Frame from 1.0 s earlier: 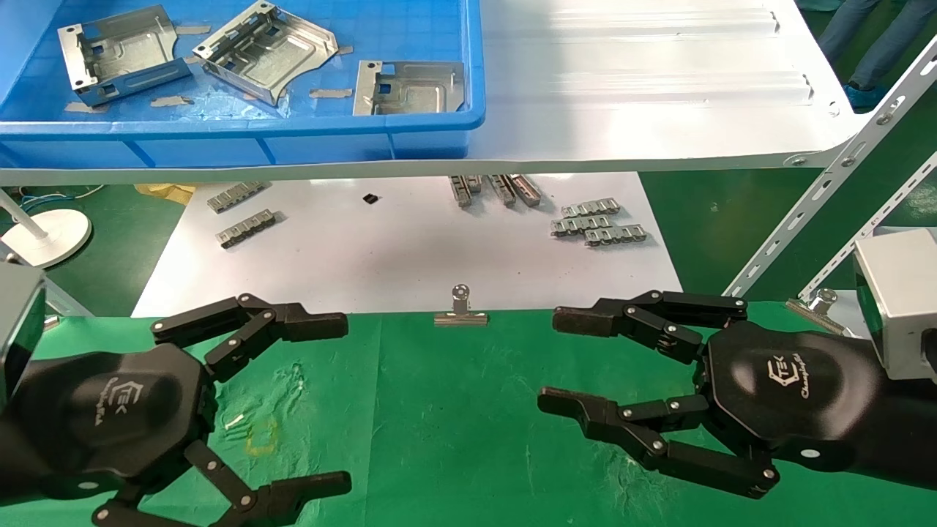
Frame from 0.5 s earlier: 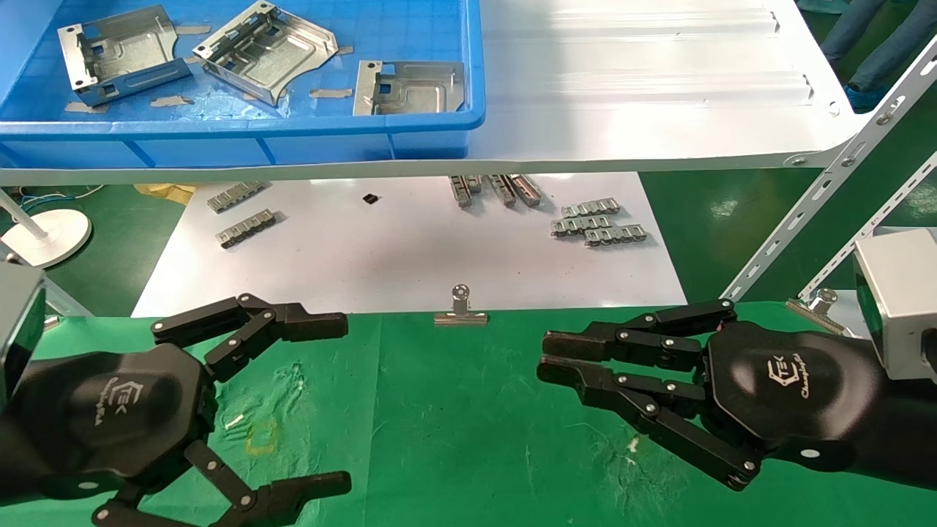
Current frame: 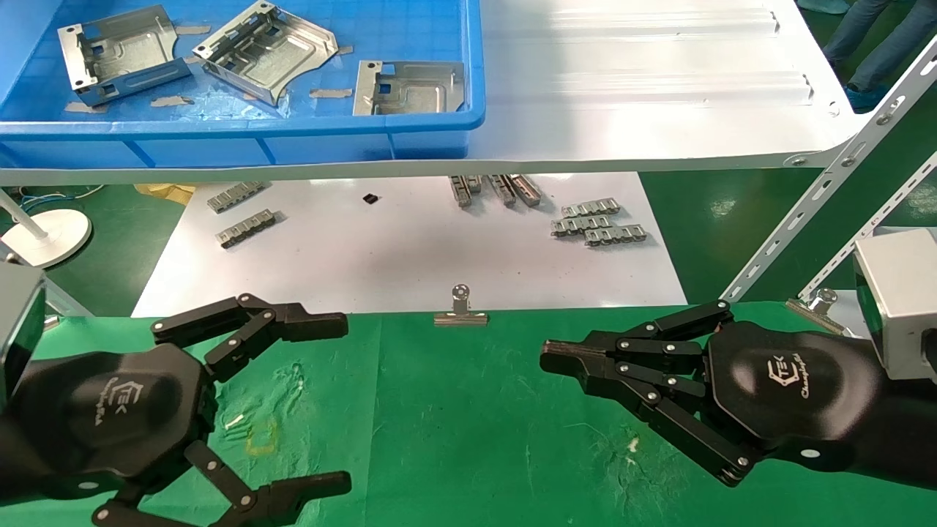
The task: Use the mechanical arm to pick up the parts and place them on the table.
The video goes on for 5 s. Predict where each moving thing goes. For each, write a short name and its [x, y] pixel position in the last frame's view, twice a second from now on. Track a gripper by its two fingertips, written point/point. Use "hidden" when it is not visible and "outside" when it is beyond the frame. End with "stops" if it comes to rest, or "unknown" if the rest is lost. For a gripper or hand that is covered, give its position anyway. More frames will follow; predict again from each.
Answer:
silver metal bracket: [266, 53] [266, 53] [266, 53] [266, 53] [266, 53] [267, 52] [278, 88] [305, 180] [331, 272] [283, 382] [266, 435]
left gripper: [346, 325]/[348, 482] [326, 240]/[346, 386] [293, 0]/[338, 53] [230, 2]/[291, 48] [218, 11]/[276, 45] [232, 20]/[267, 39] [254, 51]/[276, 64] [287, 125]/[319, 147] [319, 199]/[362, 230] [296, 324]/[306, 347] [284, 379]/[281, 403]
right gripper: [542, 353]/[540, 359] [542, 353]/[540, 359] [542, 353]/[540, 359] [543, 349]/[540, 363] [551, 327]/[538, 388] [565, 306]/[546, 417] [574, 300]/[554, 431] stops

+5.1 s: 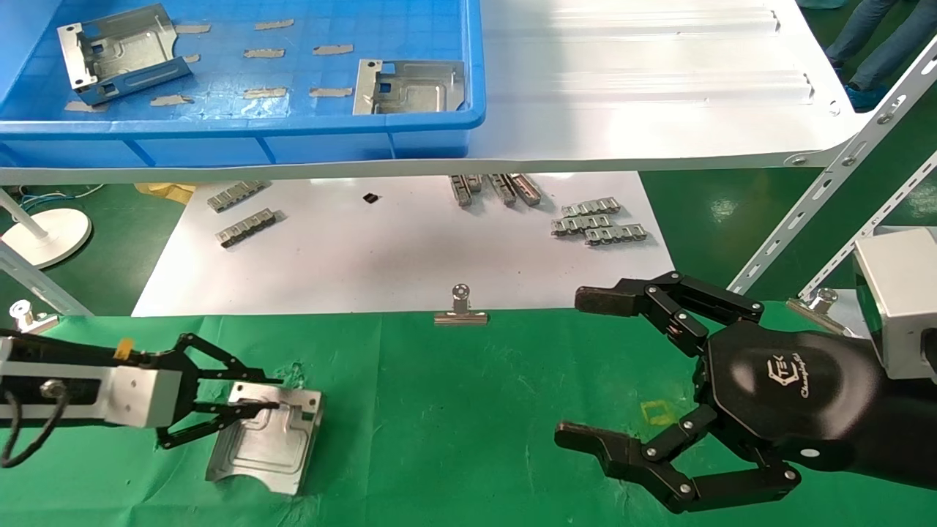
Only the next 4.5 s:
left gripper: [283, 381]/[280, 405] [267, 277]/[281, 325] [257, 250]/[280, 318] [265, 245]/[291, 321] [285, 245]/[309, 331] [307, 259]/[326, 361] [332, 296]/[342, 430] [349, 336]/[351, 503] [347, 328]/[350, 487] [346, 326]/[348, 483]

